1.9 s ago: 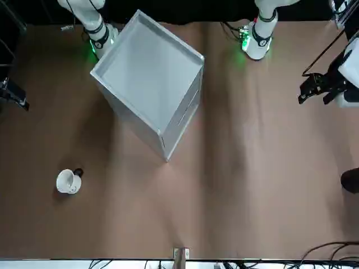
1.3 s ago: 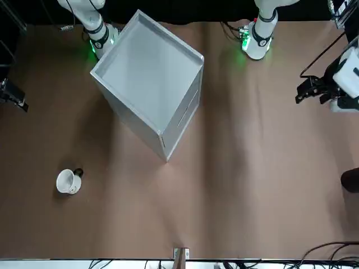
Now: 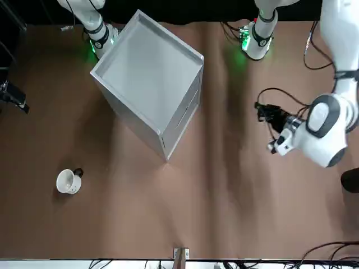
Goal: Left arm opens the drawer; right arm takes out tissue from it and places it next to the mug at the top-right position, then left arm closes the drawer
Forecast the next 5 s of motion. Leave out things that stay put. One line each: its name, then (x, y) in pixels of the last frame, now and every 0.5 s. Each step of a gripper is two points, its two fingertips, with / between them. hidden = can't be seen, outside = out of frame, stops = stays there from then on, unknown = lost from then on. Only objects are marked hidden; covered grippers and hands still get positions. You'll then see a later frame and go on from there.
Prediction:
right gripper: (256, 105)/(260, 120) (222, 121)/(228, 138) (201, 127)/(209, 146) (192, 126)/(200, 146) (187, 123)/(194, 144) (186, 121)/(192, 142) (185, 120)/(191, 141) (182, 117)/(188, 138) stops

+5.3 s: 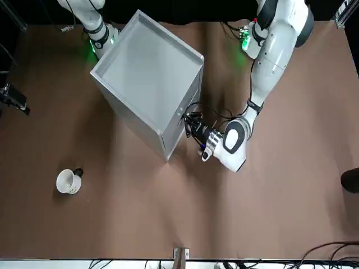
grey-fronted wooden drawer: (164, 101) (164, 101) (164, 101) (164, 101) (167, 103) (179, 110) (190, 116) (195, 118) (200, 121) stops
green and yellow tissue pack: hidden hidden hidden hidden (164, 119) (176, 126) (186, 132) (192, 134) (197, 136) stops
left gripper: (28, 115)/(29, 111) (23, 115)/(25, 111) (23, 115)/(25, 111) (24, 115)/(25, 111) (24, 115)/(25, 111) (27, 115)/(28, 112) (47, 119)/(49, 115) (82, 126)/(84, 121) (116, 133)/(119, 127) (144, 136)/(147, 129) (171, 138)/(175, 130)
right gripper: (183, 116)/(187, 136) (183, 115)/(187, 136) (184, 114)/(188, 135) (186, 115)/(189, 135) (189, 117)/(193, 138) (202, 126)/(207, 148) (214, 133)/(220, 155) (221, 135)/(228, 157) (228, 136)/(236, 159) (252, 131)/(257, 146) (279, 125)/(281, 130)

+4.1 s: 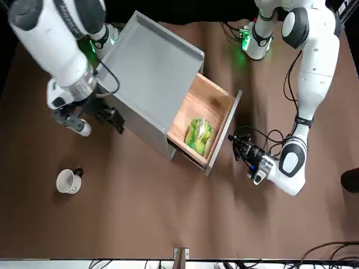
green and yellow tissue pack: (198, 137) (198, 137) (198, 137) (198, 137) (198, 137) (198, 137) (198, 137) (197, 136) (196, 133) (195, 127) (178, 129)
left gripper: (121, 134)/(123, 128) (148, 136)/(151, 129) (175, 138)/(179, 130) (200, 140)/(205, 131) (203, 139)/(208, 130) (206, 138)/(212, 129) (204, 136)/(210, 129) (200, 133)/(206, 130) (199, 130)/(203, 128) (197, 124)/(199, 122) (179, 125)/(181, 122)
right gripper: (229, 137)/(237, 160) (256, 130)/(261, 144) (282, 124)/(285, 128) (307, 118)/(306, 113) (300, 113)/(299, 108) (293, 109)/(292, 104) (293, 106)/(292, 101) (296, 103)/(295, 98) (292, 108)/(291, 103) (288, 114)/(287, 109) (278, 119)/(278, 119)

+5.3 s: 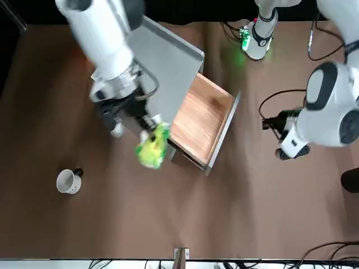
grey-fronted wooden drawer: (201, 121) (201, 121) (201, 121) (192, 115) (181, 109) (171, 103) (167, 101) stops
green and yellow tissue pack: (153, 144) (122, 157) (90, 170) (89, 178) (94, 186) (97, 192) stops
left gripper: (153, 140)/(155, 137) (121, 155)/(123, 151) (90, 170)/(91, 166) (91, 179)/(92, 175) (98, 188)/(99, 183) (99, 192)/(99, 187) (75, 180)/(76, 173) (60, 164)/(61, 157) (50, 145)/(51, 139) (40, 127)/(42, 122) (39, 123)/(40, 119)
right gripper: (263, 121)/(263, 129) (249, 127)/(255, 140) (236, 132)/(247, 151) (221, 126)/(231, 146) (207, 118)/(215, 138) (194, 111)/(200, 131) (186, 109)/(190, 129) (199, 114)/(203, 131) (226, 124)/(229, 136) (254, 135)/(255, 141) (288, 123)/(289, 129)

